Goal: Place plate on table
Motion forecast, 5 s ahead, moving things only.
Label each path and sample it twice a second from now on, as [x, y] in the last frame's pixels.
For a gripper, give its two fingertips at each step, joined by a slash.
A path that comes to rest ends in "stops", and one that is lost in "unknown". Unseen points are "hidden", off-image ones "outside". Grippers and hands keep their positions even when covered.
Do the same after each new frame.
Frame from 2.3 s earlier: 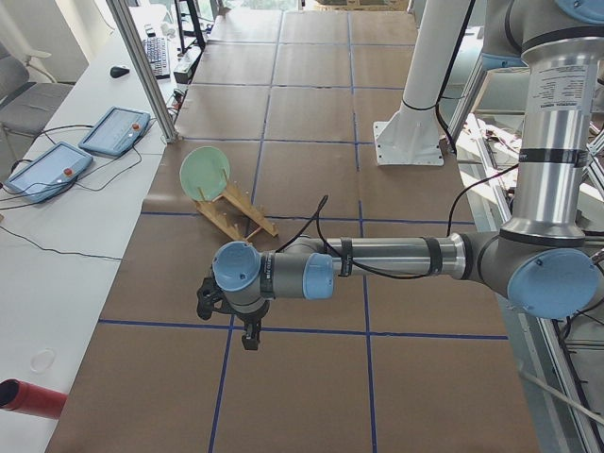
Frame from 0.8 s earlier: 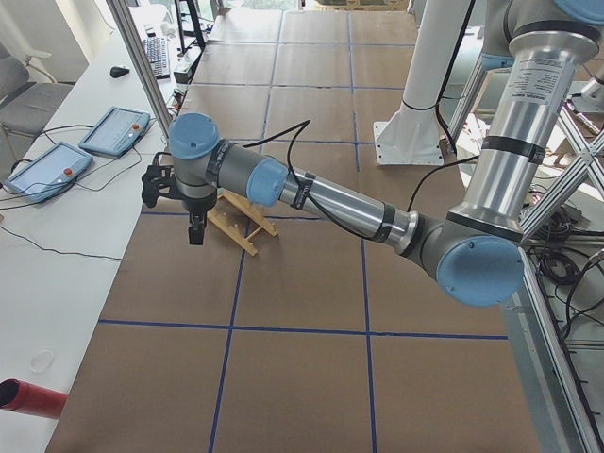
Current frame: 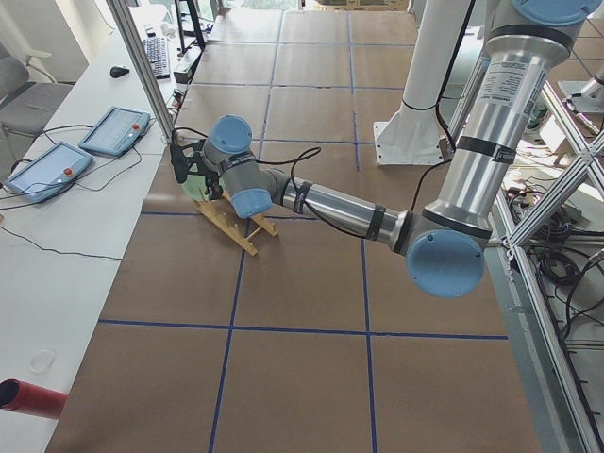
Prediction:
robot's left gripper: [208, 192]/[202, 163] [216, 171]/[205, 145] [216, 162]/[205, 137] [211, 164]/[202, 144] [208, 160]/[203, 150] [206, 160]/[203, 150] [205, 157]/[201, 148] [203, 154]/[200, 145] [203, 154]/[200, 146] [199, 150]/[198, 148] [196, 145]/[195, 144]

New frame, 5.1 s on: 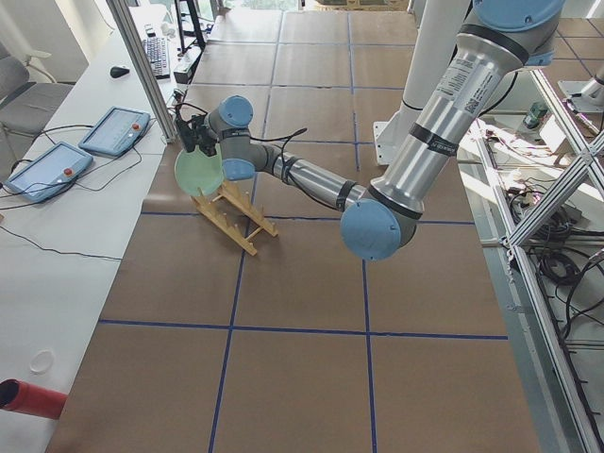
light green plate: [200, 169] [198, 162] [197, 156] [199, 147] [218, 132] [249, 130] [292, 141] [306, 156] [320, 170] [323, 175] [324, 177]
robot's left gripper: [195, 144]/[195, 143] [195, 134]/[194, 134] [193, 131]/[193, 131] [191, 117]/[191, 117] [210, 94]/[210, 93] [252, 100]/[251, 99] [289, 118]/[288, 118] [317, 144]/[316, 144] [326, 156]/[326, 155] [325, 156]/[326, 150] [312, 142]/[313, 129]

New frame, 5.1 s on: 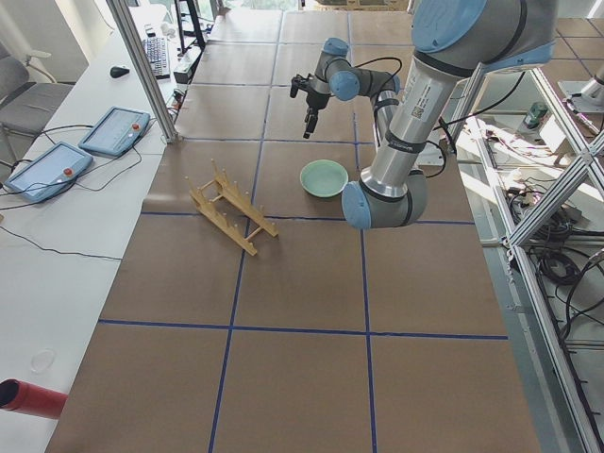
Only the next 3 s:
robot's left gripper: [305, 139]/[307, 124] [257, 139]/[265, 123] [223, 199]/[238, 179] [248, 290]/[260, 260] [264, 335]/[273, 302] stops

